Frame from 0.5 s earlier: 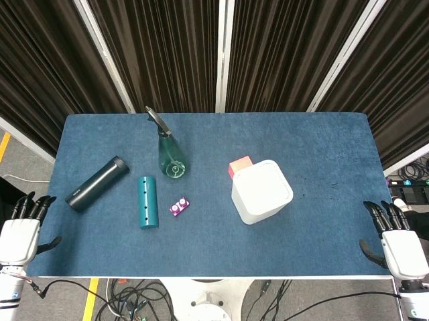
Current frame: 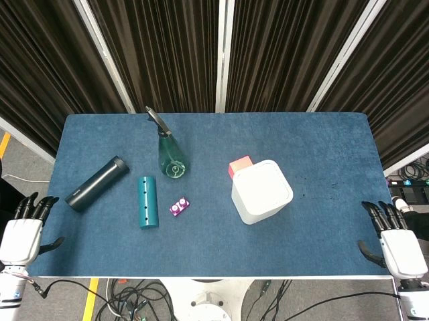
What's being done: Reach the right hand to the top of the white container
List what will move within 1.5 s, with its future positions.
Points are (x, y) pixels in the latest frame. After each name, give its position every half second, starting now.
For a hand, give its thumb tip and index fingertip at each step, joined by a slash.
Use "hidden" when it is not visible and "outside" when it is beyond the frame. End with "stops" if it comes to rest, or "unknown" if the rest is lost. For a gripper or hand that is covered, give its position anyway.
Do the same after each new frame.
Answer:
right robot hand: (359, 241)/(362, 202) (307, 223)/(292, 187) (282, 213)/(267, 189) (279, 211)/(266, 191)

